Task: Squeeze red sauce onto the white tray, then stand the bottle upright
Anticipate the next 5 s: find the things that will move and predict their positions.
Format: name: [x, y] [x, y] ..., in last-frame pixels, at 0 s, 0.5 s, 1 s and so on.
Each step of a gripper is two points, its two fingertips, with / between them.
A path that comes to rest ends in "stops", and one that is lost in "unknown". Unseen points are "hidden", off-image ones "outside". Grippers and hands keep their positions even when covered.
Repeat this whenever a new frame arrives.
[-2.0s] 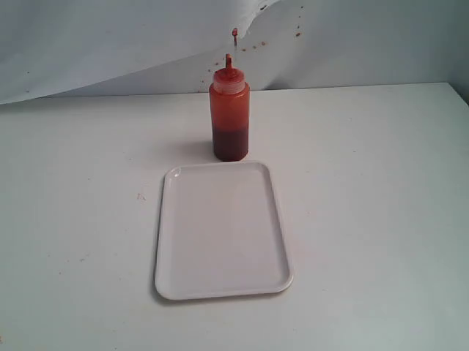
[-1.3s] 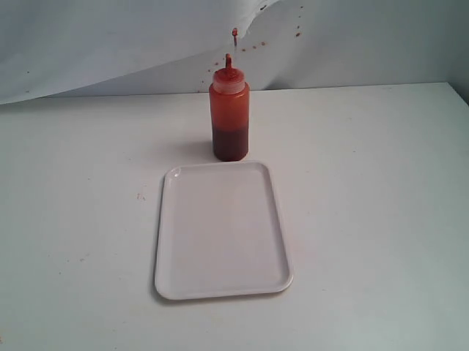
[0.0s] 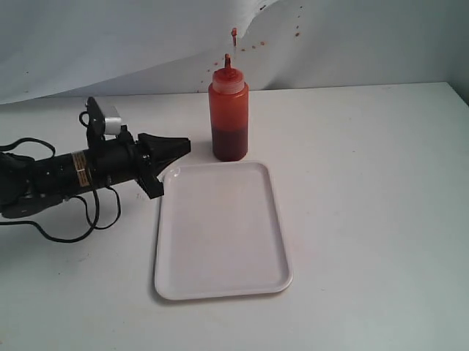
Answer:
robot's left gripper: [193, 145]/[193, 145] [191, 149]/[199, 159] [183, 139]/[206, 162] [183, 139]/[206, 162] [181, 137]/[207, 163] [184, 141]/[209, 169] [197, 122]/[232, 150] [212, 121]/[245, 147] [232, 123]/[266, 148] [226, 124]/[262, 145] [232, 127]/[256, 141]

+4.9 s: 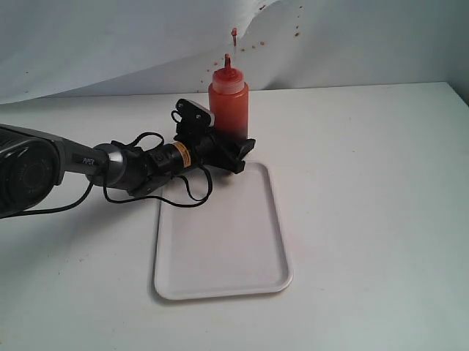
red sauce squeeze bottle: [229, 114] [226, 80] [223, 45] [121, 48] [18, 51] [51, 89] [117, 135] [168, 166] [171, 162] [171, 164] [168, 165]
robot's left gripper: [230, 127]/[257, 143] [231, 127]/[255, 139] [224, 70]/[253, 85] [147, 50]/[184, 78] outside/[53, 100] outside/[44, 137] [115, 110]/[127, 163] [137, 121]/[125, 170] [138, 105]/[119, 151] [142, 104]/[117, 148] [141, 104]/[112, 145]
robot's right gripper: outside outside outside outside outside outside outside [398, 32]/[398, 32] [301, 148]/[332, 104] [232, 220]/[261, 145] [205, 214]/[240, 154]

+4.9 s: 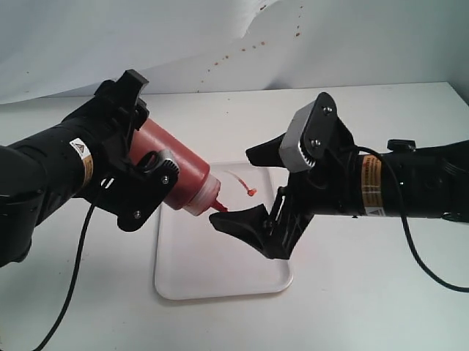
robot's left gripper: [141, 104]/[114, 146] [147, 97]/[114, 134] [156, 99]/[121, 133] [158, 100]/[120, 132] stops
robot's right gripper: [209, 216]/[243, 155] [193, 202]/[229, 149] [151, 197]/[186, 141] [146, 188]/[185, 135] [145, 186]/[171, 150] [145, 186]/[172, 151] [140, 199]/[180, 145] [148, 189]/[174, 153] [147, 188]/[173, 153] [137, 197]/[175, 147] [156, 185]/[195, 147]

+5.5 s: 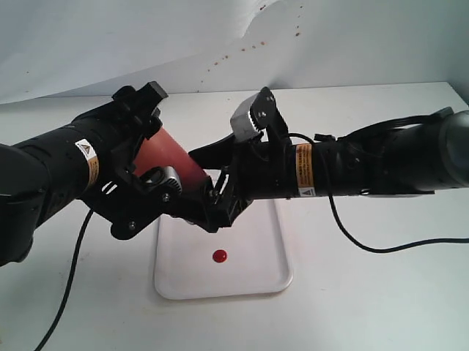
red sauce squeeze bottle: [169, 172] [173, 168] [175, 124] [169, 94] [199, 41] [239, 18] [262, 26] [262, 31] [267, 31] [271, 32] [274, 34]
robot's left gripper: [156, 109]/[121, 144] [146, 112]/[120, 155] [132, 98]/[141, 150] [116, 99]/[145, 142] [164, 42]/[197, 88] [228, 23]/[264, 60] [250, 41]/[284, 73] [259, 45]/[289, 82] [259, 50]/[288, 88] [259, 50]/[288, 88] [258, 42]/[303, 93]
robot's right gripper: [151, 197]/[184, 156] [233, 127]/[262, 94] [287, 96]/[315, 77] [282, 96]/[306, 77] [279, 81]/[301, 65] [279, 67]/[295, 52] [283, 39]/[304, 21] [231, 11]/outside [232, 12]/outside [232, 12]/outside [234, 21]/outside

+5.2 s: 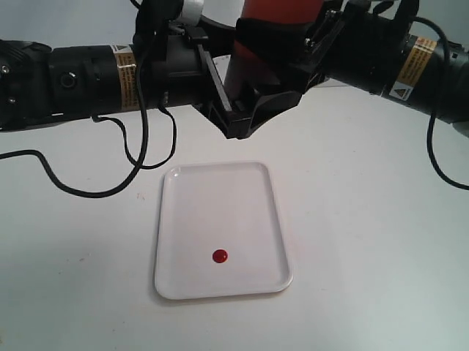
red sauce squeeze bottle: [276, 35] [281, 62] [262, 89] [228, 100] [226, 106] [230, 107] stops
robot's left gripper: [256, 42]/[302, 94] [234, 51]/[283, 98] [136, 64]/[193, 105] [121, 59]/[178, 104] [121, 57]/[178, 102] [122, 57]/[179, 102] [123, 57]/[180, 102] [132, 57]/[188, 102] [158, 82]/[158, 82] [177, 53]/[177, 53] [95, 58]/[95, 58]
robot's right gripper: [240, 19]/outside [257, 52]/[292, 38] [238, 87]/[266, 75] [201, 101]/[225, 82] [206, 108]/[230, 91] [198, 108]/[234, 83] [190, 42]/[232, 18] outside outside outside [437, 71]/[437, 71]

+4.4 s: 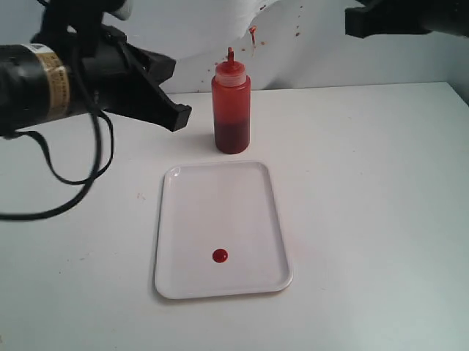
robot's left gripper: [172, 65]/[172, 65] [102, 44]/[102, 44] [78, 87]/[78, 87] [78, 87]/[78, 87] outside outside outside outside outside outside outside
robot's right gripper: outside [431, 52]/[431, 52] [463, 144]/[463, 144] stops

